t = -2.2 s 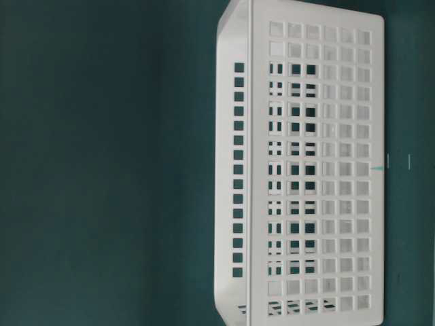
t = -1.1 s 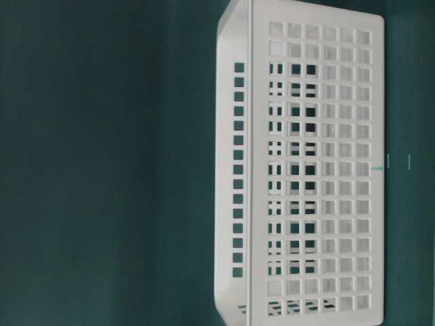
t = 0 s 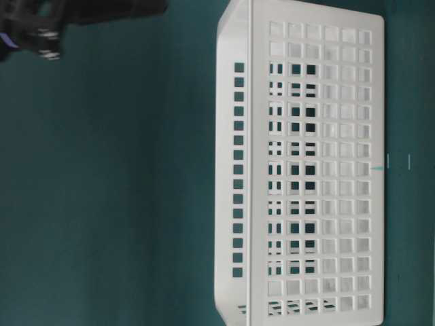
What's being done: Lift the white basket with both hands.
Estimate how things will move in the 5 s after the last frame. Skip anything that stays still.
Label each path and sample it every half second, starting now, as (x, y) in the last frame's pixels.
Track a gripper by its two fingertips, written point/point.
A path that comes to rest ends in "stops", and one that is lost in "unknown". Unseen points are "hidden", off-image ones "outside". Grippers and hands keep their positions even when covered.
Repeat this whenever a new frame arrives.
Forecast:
white plastic basket: (299, 166) (299, 166) (299, 166) (299, 166) (299, 166) (299, 166) (298, 170) (267, 168) (280, 166) (327, 163) (343, 166)
left gripper: outside outside outside (234, 309)/(230, 314) (280, 292)/(275, 325) (281, 293)/(277, 325) (293, 311)/(288, 325) (254, 321)/(248, 325) (261, 325)/(257, 325) (305, 325)/(302, 325) (332, 325)/(329, 325)
right gripper: (166, 8)/(166, 4) (187, 6)/(187, 5) (209, 32)/(209, 29) (244, 43)/(242, 32) (279, 51)/(275, 3) (285, 44)/(285, 0) (299, 35)/(294, 9) (267, 24)/(262, 3) (277, 12)/(273, 0) (319, 0)/(315, 0) (346, 0)/(343, 0)

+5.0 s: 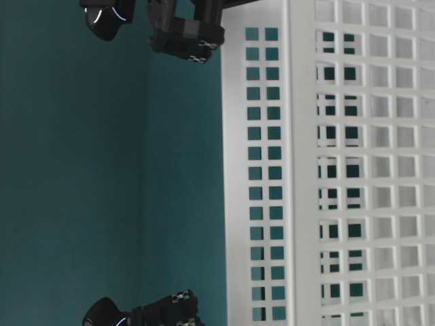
white plastic basket: (343, 166) (355, 168) (358, 167) (358, 165) stops
left gripper: (333, 325)/(330, 325) (351, 325)/(347, 325) (354, 325)/(351, 325) (343, 325)/(339, 325) (319, 323)/(312, 325) (295, 321)/(285, 325) outside outside outside outside outside
right gripper: (347, 0)/(343, 0) (366, 0)/(363, 0) (372, 0)/(368, 0) (365, 7)/(362, 0) (345, 23)/(342, 0) (321, 40)/(318, 1) (203, 55)/(165, 48) (85, 72)/(13, 94) outside outside outside

